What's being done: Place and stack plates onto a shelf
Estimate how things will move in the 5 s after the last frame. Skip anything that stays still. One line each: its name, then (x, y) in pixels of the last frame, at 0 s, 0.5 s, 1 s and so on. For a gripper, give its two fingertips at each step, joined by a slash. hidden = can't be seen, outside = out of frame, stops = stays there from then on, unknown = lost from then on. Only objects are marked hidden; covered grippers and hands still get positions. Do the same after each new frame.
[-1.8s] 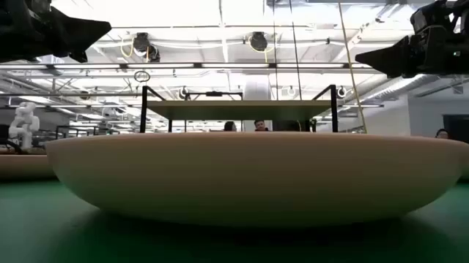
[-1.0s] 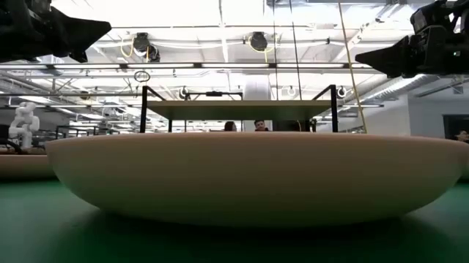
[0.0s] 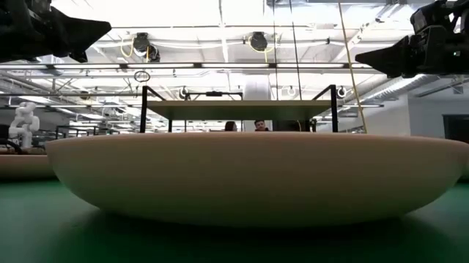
robot's left gripper: (110, 26)/(109, 25) (110, 26)/(109, 25) (110, 26)/(109, 25) (110, 26)/(109, 25) (110, 26)/(109, 25) (109, 22)/(108, 21) (114, 35)/(114, 34) (119, 96)/(120, 96) (108, 141)/(110, 145) (99, 159)/(101, 165) (96, 166)/(97, 168)

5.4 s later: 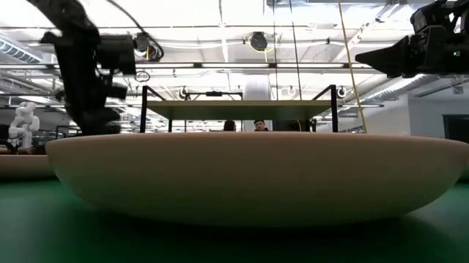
black plate: hidden hidden (190, 57) (199, 85) (198, 88) (198, 89) (197, 90) stops
robot's left gripper: (97, 139)/(97, 139) (143, 70)/(144, 70) (190, 61)/(190, 61) (188, 89)/(188, 89) (185, 90)/(184, 92) (179, 93)/(178, 94) (180, 94)/(178, 95) (179, 93)/(177, 96) (179, 93)/(176, 96) (177, 76)/(174, 78) outside

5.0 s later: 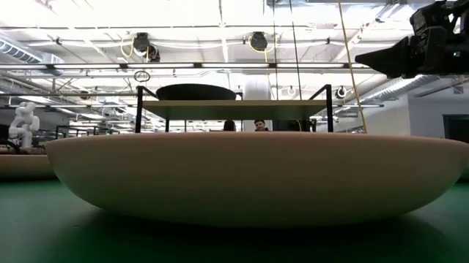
robot's right gripper: (357, 60)/(357, 60) (357, 60)/(357, 60) (357, 60)/(357, 60) (357, 59)/(357, 59) (361, 25)/(361, 25) (335, 31)/(335, 31) (339, 56)/(339, 56) (394, 95)/(388, 100) (432, 144)/(418, 147) (442, 165)/(427, 165) (434, 166)/(433, 166)

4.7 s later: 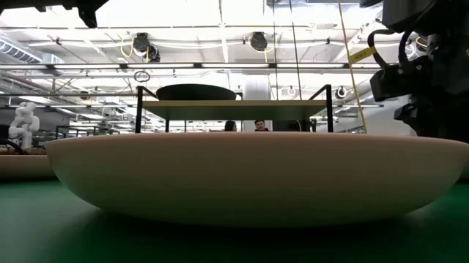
white plate: (424, 168) (421, 162) (360, 75) (266, 12) (217, 49) (199, 73) (196, 79) (196, 85) stops
robot's left gripper: outside outside outside outside outside outside outside outside outside outside (165, 22)/(160, 17)
robot's right gripper: (442, 169)/(432, 168) (429, 152)/(429, 152) (375, 16)/(375, 17) outside (211, 40)/(211, 40) (199, 71)/(199, 71) (198, 70)/(198, 70) (197, 69)/(198, 68) (209, 41)/(209, 41) (267, 1)/(264, 6) (305, 0)/(302, 5)

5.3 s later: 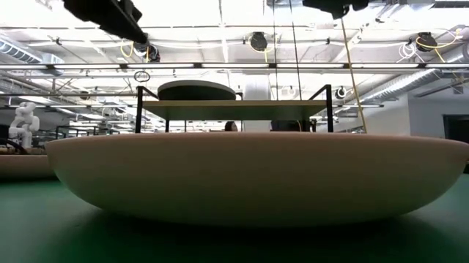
white plate: hidden hidden hidden hidden hidden (220, 37) (201, 24) (197, 61) (197, 72) (198, 75) (199, 79)
robot's left gripper: (147, 43)/(138, 37) (175, 95)/(164, 99) (191, 152)/(180, 161) (193, 170)/(183, 179) (195, 160)/(194, 161) (195, 28)/(194, 28) (190, 22)/(190, 22) (183, 68)/(182, 68) (182, 84)/(181, 85) (182, 79)/(178, 83) (182, 61)/(178, 67)

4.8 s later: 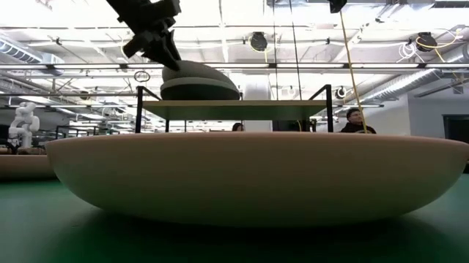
robot's left gripper: (182, 65)/(179, 70) (177, 47)/(174, 52) outside outside outside outside outside outside stops
robot's right gripper: outside outside (331, 60)/(330, 62) (363, 108)/(361, 106) (376, 145)/(374, 141) (374, 160)/(373, 156) (375, 165)/(375, 161) (367, 158)/(367, 155) (367, 160)/(367, 160) (359, 125)/(359, 125) (318, 52)/(318, 53)

